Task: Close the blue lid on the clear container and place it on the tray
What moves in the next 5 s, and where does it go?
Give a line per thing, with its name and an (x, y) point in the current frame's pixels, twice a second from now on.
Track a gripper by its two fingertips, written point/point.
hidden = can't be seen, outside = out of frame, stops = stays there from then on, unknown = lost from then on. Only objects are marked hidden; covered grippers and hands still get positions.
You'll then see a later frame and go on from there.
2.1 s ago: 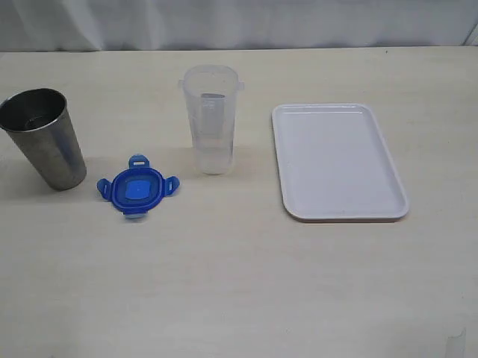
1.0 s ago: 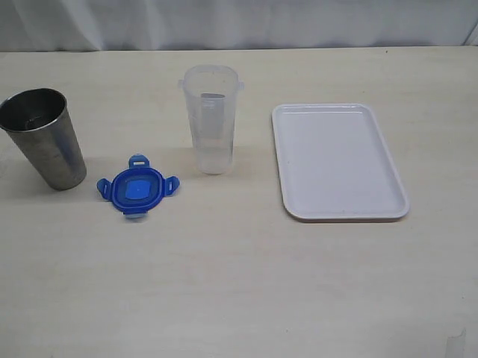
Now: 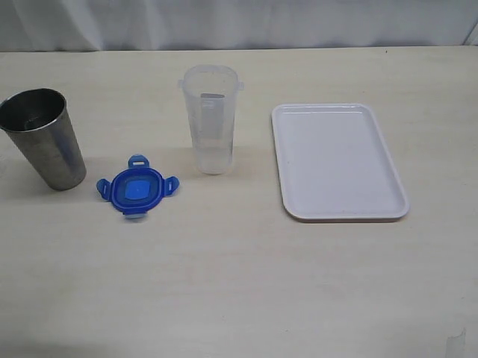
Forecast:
stainless steel cup: (45, 139) (45, 139) (45, 139) (45, 139) (45, 139) (45, 139) (45, 138) (48, 137) (51, 127) (62, 82) (109, 40)
robot's left gripper: outside outside/(16, 124) outside/(44, 142) (22, 140)/(80, 139) (31, 126)/(87, 127) (33, 127)/(89, 128) (34, 128)/(90, 129) (45, 129)/(88, 131) (47, 124)/(89, 127) (55, 75)/(96, 77) (111, 22)/(154, 31)

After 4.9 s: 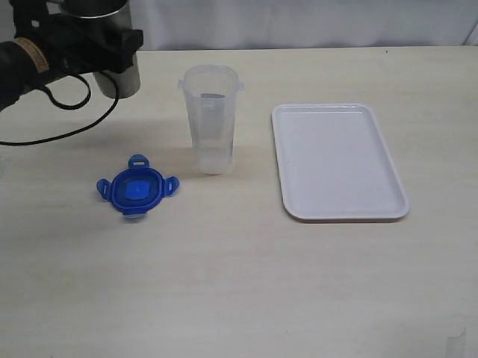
stainless steel cup: (105, 40) (126, 39) (147, 37) (169, 35) (170, 33) (171, 31) (169, 29) stops
robot's left gripper: (101, 27)/(143, 35) (148, 9)/(191, 22) (159, 15)/(200, 35) (163, 8)/(201, 41) (165, 3)/(199, 46) outside/(196, 48) outside/(193, 48) outside/(189, 44) outside/(187, 45) outside/(185, 45) outside/(184, 45)

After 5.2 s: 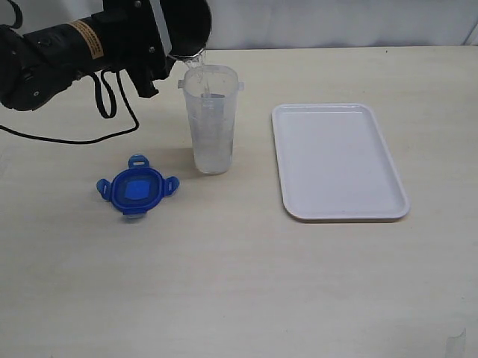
stainless steel cup: (170, 26) (168, 26) (145, 40) (116, 34) (111, 41) (105, 47) (101, 50) stops
robot's left gripper: outside/(183, 45) outside/(186, 44) (136, 22)/(180, 40) (106, 25)/(146, 27) (92, 34)/(129, 36) (92, 40)/(130, 42) (84, 58)/(132, 61) (74, 55)/(125, 58) (40, 36)/(101, 40) outside/(58, 72) outside/(66, 124)

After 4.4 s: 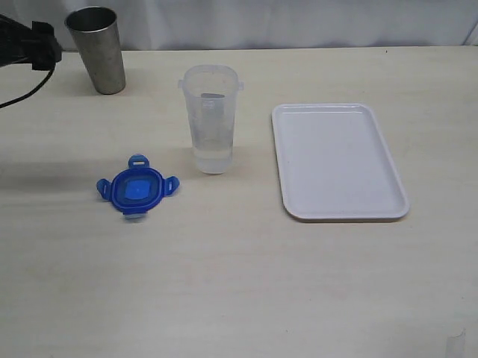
blue lid with tabs: (137, 188) (137, 188) (137, 188) (137, 188) (137, 188) (137, 188) (137, 188) (137, 188) (135, 191) (125, 177) (105, 102)
robot's left gripper: outside/(63, 54) outside/(62, 111) (55, 149)/(97, 148) (77, 179)/(113, 176) (93, 186)/(119, 185) (95, 184)/(120, 183) (95, 185)/(120, 184) (97, 187)/(119, 186) (105, 187)/(112, 186) (104, 169)/(106, 169) (86, 87)/(88, 88)

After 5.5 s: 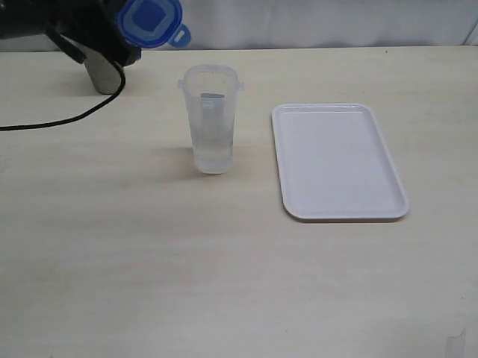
blue lid with tabs: (149, 17) (162, 13) (175, 9) (188, 10) (201, 20) (209, 25) (211, 28) (212, 32) (213, 38) (214, 43) (214, 48)
robot's left gripper: outside/(123, 2) outside outside outside (189, 12)/(189, 14) (211, 8)/(212, 11) outside/(198, 2) (213, 12)/(214, 15) (208, 18)/(208, 20) (214, 25)/(214, 28) (215, 34)/(215, 37)

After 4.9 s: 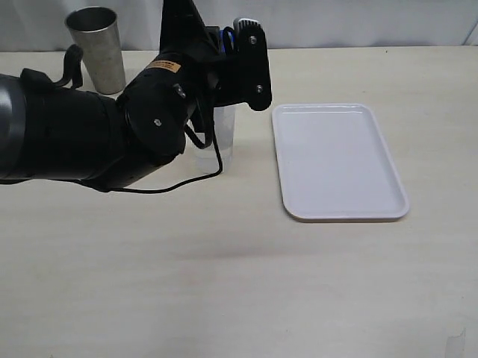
blue lid with tabs: (214, 48) (213, 50) (220, 51) (211, 59) (210, 66) (214, 74) (213, 71) (212, 68) (209, 69) (209, 70) (214, 72)
robot's left gripper: (215, 33)/(215, 35) (214, 38)/(215, 40) (218, 36)/(219, 38) (205, 26)/(205, 29) (205, 51)/(206, 53) (210, 67)/(211, 70) (213, 81)/(213, 84) (211, 80)/(211, 82) (215, 83)/(215, 85) (205, 90)/(206, 92) (211, 89)/(211, 92)

